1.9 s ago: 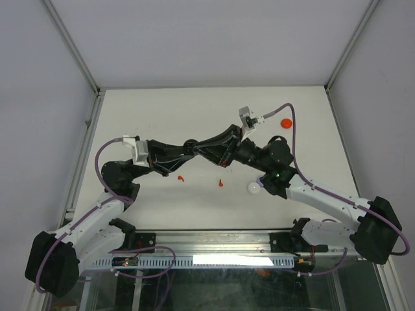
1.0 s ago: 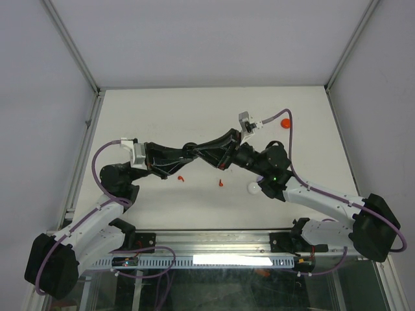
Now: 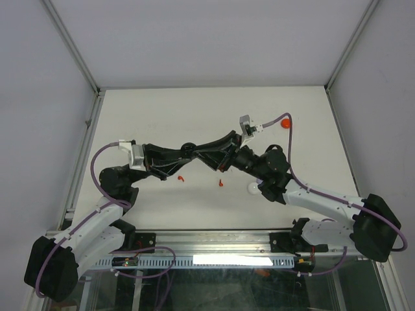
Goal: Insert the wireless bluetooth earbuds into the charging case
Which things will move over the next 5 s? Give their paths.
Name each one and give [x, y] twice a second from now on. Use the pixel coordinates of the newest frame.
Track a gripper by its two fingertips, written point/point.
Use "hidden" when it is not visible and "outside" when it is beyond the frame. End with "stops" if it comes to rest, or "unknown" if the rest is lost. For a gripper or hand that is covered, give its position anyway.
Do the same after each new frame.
black round charging case: [188, 150] [187, 148] [181, 137] stops
robot's left gripper: [189, 152]/[190, 157] [188, 150]/[189, 155] [181, 139]/[183, 143] stops
robot's right gripper: [193, 151]/[194, 147] [197, 152]/[200, 147] [217, 131]/[229, 126] [232, 134]/[243, 132] [230, 135]/[237, 134] [231, 136]/[234, 136] [228, 156]/[231, 156] [228, 167]/[236, 164] [234, 163]/[242, 160] [225, 162]/[230, 159] [226, 163]/[230, 161]

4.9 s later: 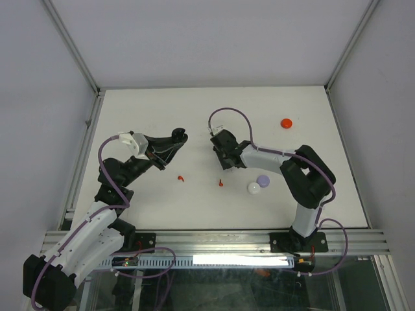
black round charging case: [180, 135] [180, 135] [181, 135] [182, 137] [181, 136] [183, 135] [190, 136] stops
robot's left gripper: [179, 138]/[182, 141] [179, 138]/[182, 141] [180, 138]/[183, 141] [181, 139]/[184, 142] [181, 138]/[184, 142] [182, 137]/[185, 141] [189, 138]/[192, 142] stops
robot's right gripper: [226, 163]/[230, 161] [225, 162]/[229, 160] [224, 161]/[228, 159] [223, 163]/[226, 162] [223, 162]/[225, 161] [214, 142]/[217, 142] [207, 137]/[208, 136] [188, 143]/[189, 143] [186, 139]/[187, 138] stops

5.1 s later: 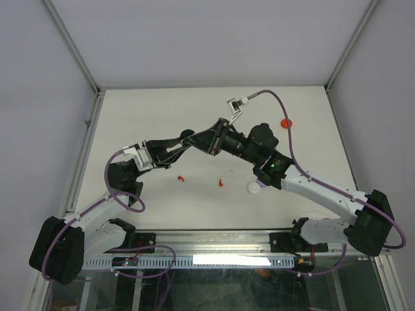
robot's right gripper: [185, 138]/[186, 138] [188, 139]/[189, 139] [188, 139]/[189, 139] [187, 138]/[188, 138] [186, 138]/[187, 139] [188, 137]/[189, 138] [186, 140]/[189, 141] [187, 142]/[193, 142] [183, 145]/[190, 140] [178, 152]/[184, 147] [174, 144]/[181, 139]

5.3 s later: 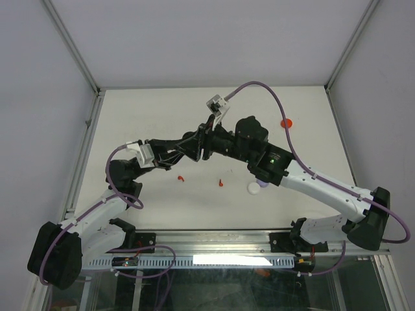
black round charging case: [189, 138] [193, 135] [195, 134] [196, 136] [196, 136] [198, 136] [200, 140] [202, 144] [205, 141] [209, 139] [214, 153]
robot's left gripper: [190, 140]/[192, 145] [192, 136]/[194, 141] [197, 138]/[199, 142] [198, 139]/[200, 143] [197, 138]/[199, 142] [197, 137]/[199, 142] [201, 144]/[203, 149] [202, 146]/[204, 151] [204, 144]/[206, 149] [207, 136]/[209, 138] [213, 155]/[215, 155]
robot's right gripper: [175, 146]/[182, 140] [191, 141]/[198, 133] [191, 135]/[206, 124] [192, 133]/[209, 123] [194, 133]/[210, 123] [194, 135]/[212, 123] [201, 138]/[214, 125] [198, 152]/[202, 140] [202, 153]/[206, 139] [227, 140]/[243, 132] [247, 152]/[267, 149]

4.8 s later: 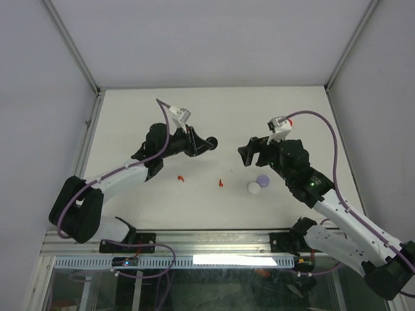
black round charging case: [211, 143] [219, 156] [229, 158] [237, 161] [244, 165] stops
robot's left gripper: [210, 144]/[213, 145] [222, 158]/[224, 158] [224, 158]/[230, 158] [237, 164]/[244, 165] [229, 166]/[240, 169] [173, 127]/[194, 129] [157, 131]/[179, 134] [161, 133]/[181, 136] [162, 133]/[181, 137] [170, 136]/[186, 140] [182, 134]/[194, 139]
robot's right gripper: [239, 148]/[259, 143] [249, 153]/[270, 150] [249, 154]/[270, 152] [249, 155]/[269, 152] [253, 151]/[275, 150] [272, 133]/[293, 138] [280, 120]/[297, 126] [282, 121]/[294, 126] [280, 126]/[290, 128] [253, 129]/[263, 126] [228, 141]/[233, 130]

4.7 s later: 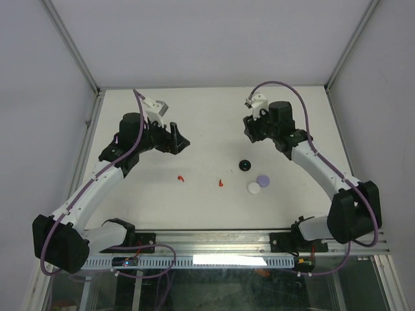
red round charging case: hidden hidden [209, 148] [208, 147] [207, 147] [203, 145] [199, 142] [202, 144] [204, 147] stops
robot's left gripper: [174, 137]/[189, 142] [186, 134]/[196, 139] [199, 144]/[205, 147] [202, 149]/[206, 151] [205, 149]/[207, 150] [200, 144]/[202, 146] [195, 140]/[197, 143] [199, 142]/[200, 146] [201, 145]/[202, 149] [202, 147]/[203, 151] [203, 148]/[204, 152]
robot's right gripper: [246, 131]/[255, 125] [220, 151]/[222, 138] [207, 158]/[206, 145] [205, 157]/[203, 144] [205, 157]/[203, 143] [214, 152]/[216, 133] [211, 154]/[217, 137] [206, 153]/[209, 140] [204, 157]/[205, 145] [204, 156]/[204, 149] [203, 155]/[203, 150]

